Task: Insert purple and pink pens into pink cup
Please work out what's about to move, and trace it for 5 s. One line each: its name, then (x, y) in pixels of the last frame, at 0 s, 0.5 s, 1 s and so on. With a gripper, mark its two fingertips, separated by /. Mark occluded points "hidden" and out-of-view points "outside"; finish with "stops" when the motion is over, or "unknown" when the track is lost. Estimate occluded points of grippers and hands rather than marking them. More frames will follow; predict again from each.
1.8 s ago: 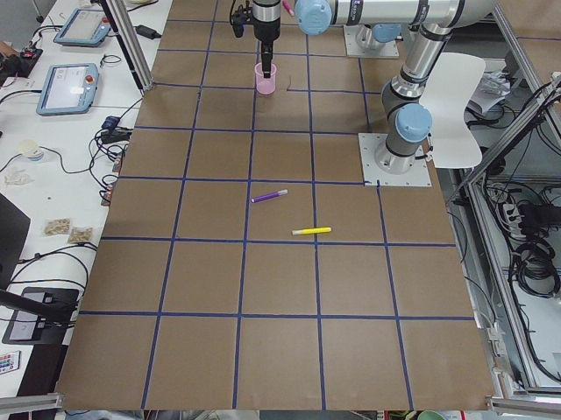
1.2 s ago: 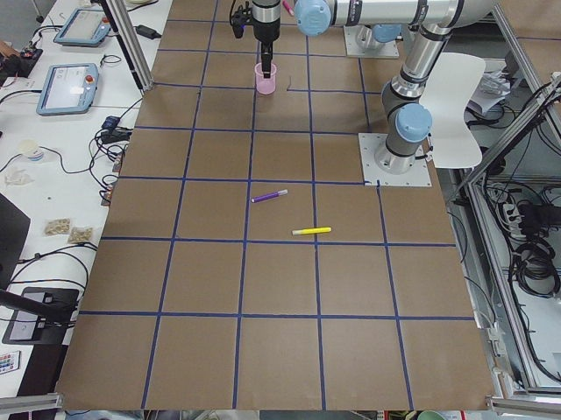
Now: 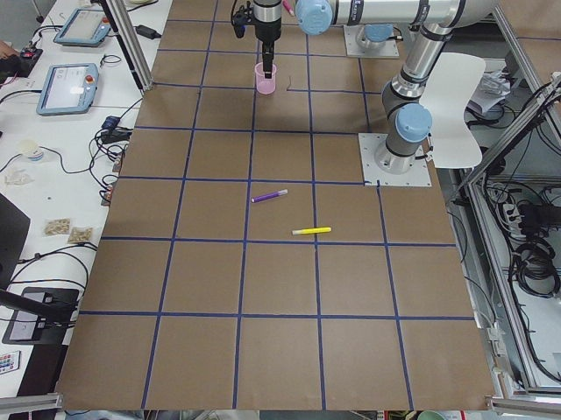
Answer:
robot's left gripper: (269, 79)/(270, 61) (266, 82)/(267, 65) (264, 92)/(264, 74) (264, 111)/(261, 92) (257, 141)/(251, 121) (257, 179)/(247, 159) (260, 194)/(250, 175) (260, 203)/(250, 184) (258, 206)/(250, 189) (258, 206)/(252, 192) (257, 204)/(253, 196)
robot's right gripper: outside outside outside outside outside outside/(276, 1) (286, 3)/(273, 4) (287, 4)/(275, 6) (288, 5)/(277, 6) (289, 7)/(278, 8) (285, 8)/(282, 8)

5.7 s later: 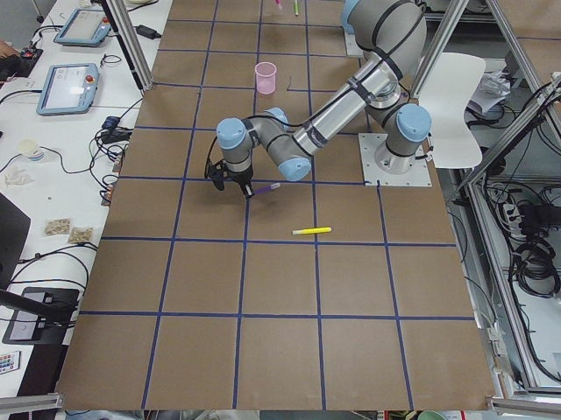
purple pen: (263, 190) (254, 177) (248, 164) (246, 157) (245, 153) (244, 148) (242, 140) (240, 133) (238, 110) (235, 86) (238, 70)
pink pen: (278, 3) (267, 8) (257, 17) (258, 31) hidden hidden hidden hidden hidden hidden (266, 80)
robot's left gripper: (249, 198)/(247, 194) (237, 185)/(235, 181) (231, 170)/(230, 166) (230, 164)/(229, 160) (228, 156)/(227, 153) (228, 154)/(227, 151) (226, 142)/(225, 139) (224, 136)/(224, 132) (219, 115)/(218, 112) (217, 87)/(216, 83) (227, 65)/(225, 62)
robot's right gripper: (277, 1)/(274, 1) (263, 2)/(260, 2) (258, 16)/(254, 16) (258, 28)/(254, 27) (263, 39)/(259, 38) (265, 50)/(261, 50) (267, 53)/(255, 52) (267, 43)/(247, 41) (262, 11)/(242, 7) outside outside

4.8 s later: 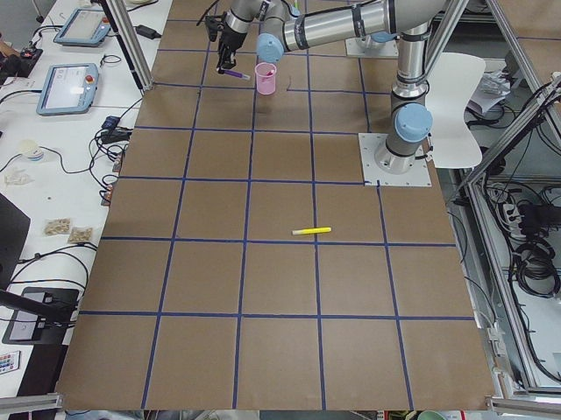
purple pen: (234, 73) (242, 67) (250, 61) (255, 62) (258, 68) (261, 73) (264, 79) stops
robot's left gripper: (221, 74)/(220, 71) (232, 60)/(231, 57) (240, 59)/(238, 57) (244, 63)/(242, 60) (248, 67)/(247, 64) (251, 68)/(248, 63) (254, 66)/(246, 51) (248, 66)/(242, 51) (244, 72)/(244, 55) (256, 80)/(258, 62) (269, 79)/(270, 62)

